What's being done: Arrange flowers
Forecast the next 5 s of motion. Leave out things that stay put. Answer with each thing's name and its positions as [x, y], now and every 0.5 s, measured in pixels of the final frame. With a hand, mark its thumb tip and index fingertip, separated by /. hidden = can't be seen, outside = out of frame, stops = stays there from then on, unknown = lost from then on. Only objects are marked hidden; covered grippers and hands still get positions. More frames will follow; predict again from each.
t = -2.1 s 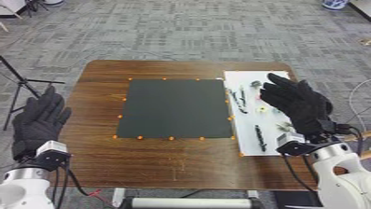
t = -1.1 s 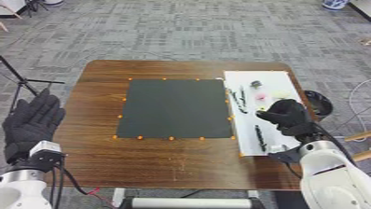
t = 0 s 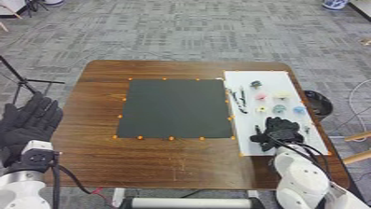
straight dark green sprig: [260, 138] [259, 139] [259, 139] [229, 126] [180, 110] [155, 100] [144, 101] [138, 111] [139, 119] stops
left hand: [9, 105]/[39, 93] [9, 104]/[38, 92] [7, 104]/[36, 91] [5, 110]/[35, 97] [12, 113]/[42, 101] [21, 107]/[48, 96] [26, 106]/[52, 95] [24, 105]/[51, 93] [25, 105]/[51, 94] [27, 106]/[54, 95] [21, 108]/[48, 96]
right hand: [251, 139]/[268, 120] [252, 138]/[258, 118] [254, 139]/[262, 120] [223, 124]/[227, 108] [173, 108]/[175, 88] [152, 95]/[157, 81] [141, 111]/[144, 102] [132, 118]/[135, 108] [137, 127]/[138, 117] [132, 133]/[134, 121] [162, 116]/[166, 112]

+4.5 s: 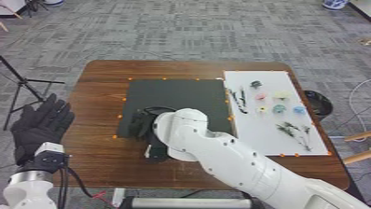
branched leafy green sprig: [294, 134] [294, 134] [294, 134] [294, 134] [294, 134] [291, 132] [276, 123] [260, 114] [236, 109] [191, 117] [178, 118]
left hand: [27, 106]/[54, 95] [21, 108]/[48, 96] [18, 108]/[45, 96] [22, 100]/[49, 88] [23, 96]/[49, 85] [23, 97]/[49, 86] [23, 100]/[49, 89] [23, 103]/[49, 91] [25, 105]/[50, 94] [40, 101]/[63, 92] [54, 93]/[77, 85]
right hand: [132, 133]/[134, 121] [162, 116]/[166, 112] [242, 91]/[258, 104] [285, 111]/[300, 112] [295, 129]/[302, 125] [296, 138]/[301, 133] [281, 128]/[286, 124] [265, 119]/[271, 115] [241, 113]/[247, 109] [196, 118]/[200, 113] [180, 119]/[184, 114]

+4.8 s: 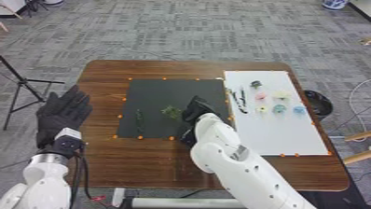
left hand: [53, 93]/[76, 86] [56, 91]/[79, 84] [48, 97]/[72, 88] [46, 99]/[70, 90] [48, 99]/[72, 90] [49, 100]/[73, 91] [48, 101]/[71, 92] [45, 102]/[69, 93] stops
right hand: [183, 118]/[187, 113] [176, 120]/[180, 114] [176, 121]/[178, 115] [172, 124]/[175, 117] [168, 126]/[172, 120] [165, 129]/[169, 123] [161, 134]/[166, 126] [179, 129]/[178, 119] [211, 118]/[199, 104] [199, 117]/[185, 107] [175, 124]/[170, 116]

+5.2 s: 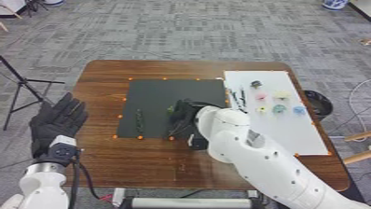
left hand: [45, 103]/[70, 93] [44, 103]/[69, 94] [44, 103]/[69, 94] [45, 104]/[69, 95] [44, 103]/[69, 94] [42, 101]/[68, 92] [43, 97]/[68, 87] [48, 90]/[72, 80] [53, 83]/[76, 73] [53, 83]/[76, 74] [51, 85]/[75, 76]
right hand: [171, 127]/[170, 118] [168, 130]/[166, 116] [166, 132]/[166, 116] [169, 132]/[168, 115] [187, 125]/[184, 109] [232, 108]/[222, 96] [256, 100]/[242, 91] [249, 104]/[237, 98] [242, 109]/[231, 106] [240, 111]/[231, 107] [238, 112]/[232, 106]

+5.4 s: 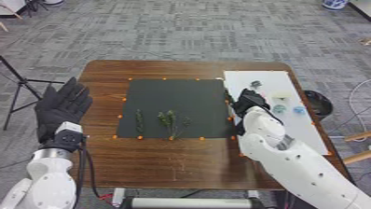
forked dark green sprig: [232, 102] [228, 100] [208, 116] [201, 123] [199, 124] stops
left hand: [50, 87]/[74, 78] [48, 89]/[72, 79] [48, 89]/[71, 80] [48, 91]/[72, 82] [49, 92]/[73, 83] [49, 93]/[72, 84] [48, 93]/[72, 85] [47, 94]/[71, 85] [45, 94]/[68, 84] [45, 93]/[68, 83] [42, 93]/[65, 83]
right hand: [237, 113]/[233, 105] [232, 112]/[228, 103] [210, 126]/[206, 118] [206, 137]/[205, 128] [204, 134]/[199, 124] [210, 138]/[206, 129] [228, 125]/[222, 112] [246, 112]/[238, 95] [260, 114]/[260, 99] [258, 118]/[257, 105] [259, 116]/[259, 105]

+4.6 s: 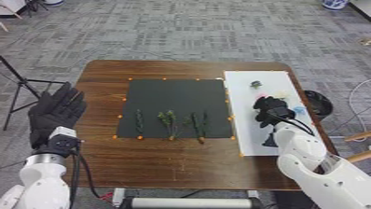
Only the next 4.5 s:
small pale yellow-white flower: [262, 110] hidden hidden [147, 97] [117, 108] [114, 114] hidden hidden hidden [130, 118]
left hand: [45, 93]/[68, 83] [41, 93]/[64, 84] [27, 100]/[51, 89] [21, 103]/[48, 92] [16, 98]/[44, 87] [16, 88]/[44, 77] [12, 89]/[40, 78] [9, 90]/[37, 78] [9, 92]/[37, 80] [17, 94]/[44, 83]
right hand: [257, 118]/[255, 106] [260, 116]/[260, 105] [213, 100]/[212, 91] [147, 97]/[145, 87] [118, 107]/[113, 97] [116, 114]/[109, 103] [120, 116]/[113, 105] [123, 119]/[117, 106] [128, 113]/[121, 99] [134, 95]/[126, 80]

